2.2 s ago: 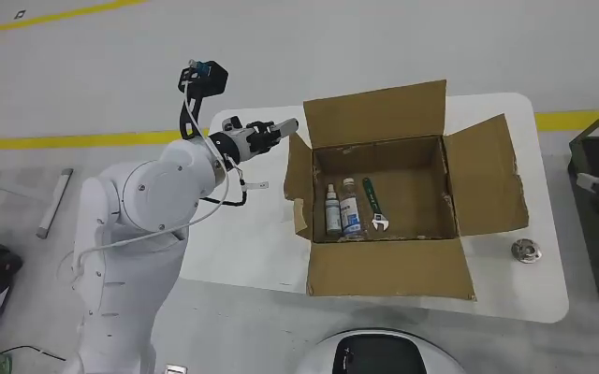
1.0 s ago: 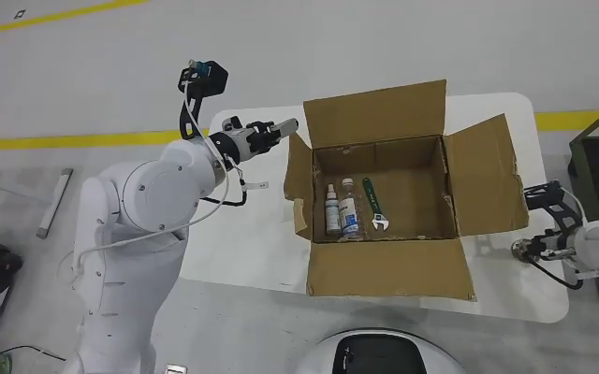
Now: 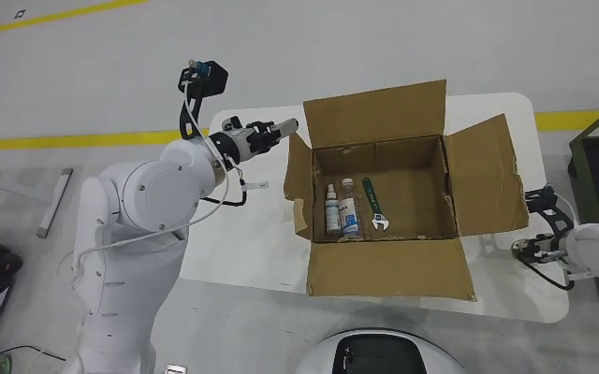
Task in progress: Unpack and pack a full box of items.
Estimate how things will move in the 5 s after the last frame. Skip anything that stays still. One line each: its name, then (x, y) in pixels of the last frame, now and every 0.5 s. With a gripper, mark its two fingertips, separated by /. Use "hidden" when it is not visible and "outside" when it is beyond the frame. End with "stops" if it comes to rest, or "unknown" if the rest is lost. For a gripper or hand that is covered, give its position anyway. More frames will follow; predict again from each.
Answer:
round metal flange: (526, 251) (525, 251) (522, 211) (519, 172) (480, 160) (402, 185) (390, 195) stops
robot's right gripper: (518, 252)/(546, 248) (518, 252)/(538, 249) (522, 242)/(532, 241) (586, 149)/(597, 150) (454, 167)/(464, 162) (398, 185)/(407, 182) (380, 194)/(403, 184) (415, 126)/(419, 125) outside (492, 158)/(492, 158) (426, 192)/(426, 192)

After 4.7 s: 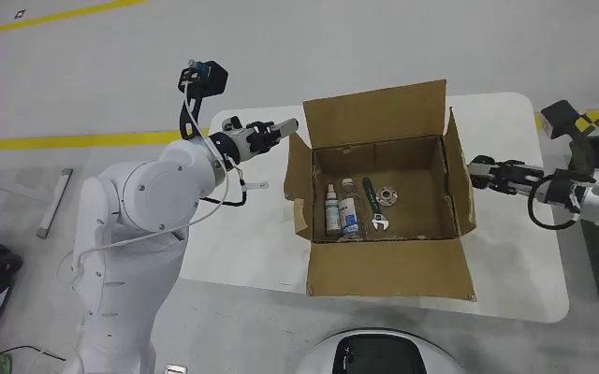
robot's left gripper: (237, 131)/(298, 124) (237, 131)/(298, 124) (237, 131)/(298, 124) (237, 131)/(298, 124) (237, 131)/(298, 124) (236, 132)/(297, 126) (232, 163)/(255, 165) (295, 186)/(296, 187) (333, 197)/(334, 198) (339, 208)/(340, 209) (313, 192)/(337, 209)
robot's right gripper: (464, 168)/(465, 168) (421, 195)/(422, 195) (435, 173)/(436, 173) (526, 145)/(526, 145) (551, 114)/(552, 114) (518, 121)/(519, 121) (540, 112)/(540, 112) (497, 100)/(497, 100) (455, 91)/(455, 91) (435, 91)/(435, 91) (442, 105)/(442, 106)

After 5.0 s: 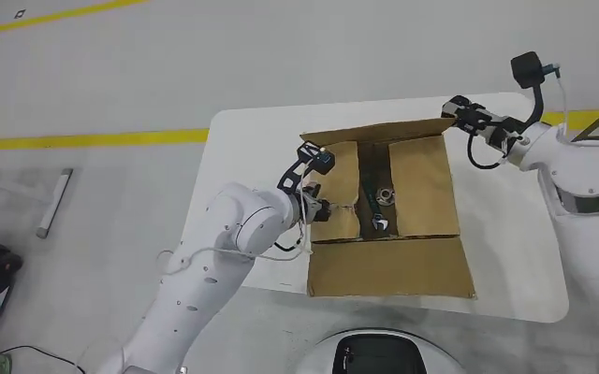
robot's left gripper: (313, 192)/(337, 209) (256, 188)/(308, 212) (256, 188)/(308, 212) (230, 208)/(280, 237) (257, 250)/(299, 294) (274, 213)/(320, 259) (281, 188)/(329, 228) (282, 191)/(328, 227) (269, 190)/(318, 223) (242, 193)/(297, 216) (250, 190)/(301, 218)
robot's right gripper: (442, 105)/(442, 106) (438, 130)/(439, 130) (426, 154)/(427, 153) (429, 151)/(429, 151) (425, 154)/(426, 154) (426, 154)/(426, 153) (453, 116)/(454, 116) (417, 152)/(418, 152) (410, 162)/(410, 162) stops

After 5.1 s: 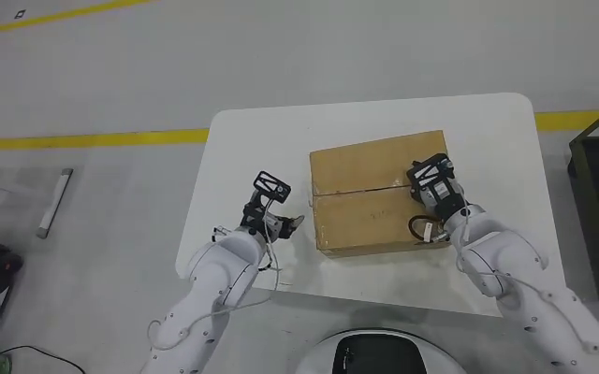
robot's left gripper: (254, 191)/(304, 221) (273, 190)/(320, 219) (263, 178)/(315, 200) (265, 167)/(319, 190) (286, 147)/(340, 178) (319, 145)/(369, 184) (342, 140)/(390, 181) (365, 137)/(413, 180) (382, 123)/(432, 167) (322, 126)/(384, 160) (261, 158)/(326, 180)
robot's right gripper: (411, 166)/(411, 165) (408, 166)/(409, 166) (405, 164)/(406, 164) (404, 165)/(405, 165) (451, 122)/(451, 122) (495, 125)/(496, 125) (525, 127)/(525, 127) (555, 129)/(555, 129) (560, 132)/(562, 132) (502, 157)/(535, 152) (437, 195)/(502, 145)

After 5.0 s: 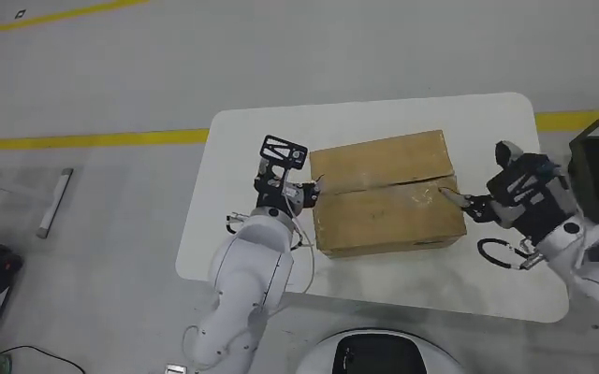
clear tape strip: (373, 189) (372, 185) (370, 180) (371, 176) (373, 174) (373, 174) (362, 176) (365, 166) (363, 177) stops
robot's left gripper: (261, 158)/(326, 180) (246, 162)/(311, 182) (255, 154)/(320, 176) (271, 150)/(333, 173) (257, 151)/(321, 171) stops
robot's right gripper: (437, 195)/(502, 145) (395, 222)/(440, 173) (416, 180)/(426, 170) (422, 172)/(430, 164) (404, 197)/(456, 143) (405, 191)/(453, 138) (391, 183)/(406, 155) (402, 170)/(402, 169) (397, 191)/(407, 171) (416, 181)/(417, 180) (433, 163)/(433, 162)

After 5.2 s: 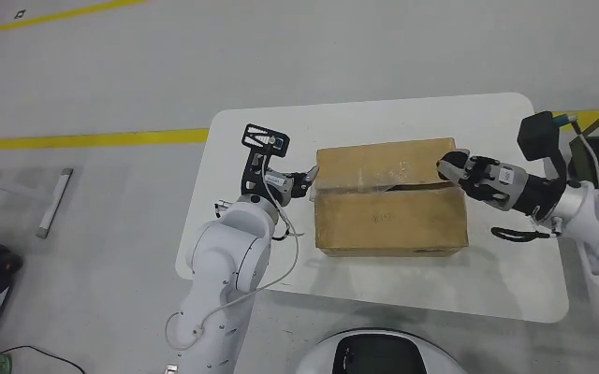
robot's right gripper: (433, 167)/(436, 162) (442, 168)/(471, 132) (425, 161)/(448, 142) (410, 168)/(426, 155) (394, 177)/(410, 162) (391, 189)/(396, 183) (410, 156)/(410, 156) (388, 158)/(398, 152) (393, 179)/(403, 169) (371, 183)/(377, 177) (372, 170)/(374, 167)

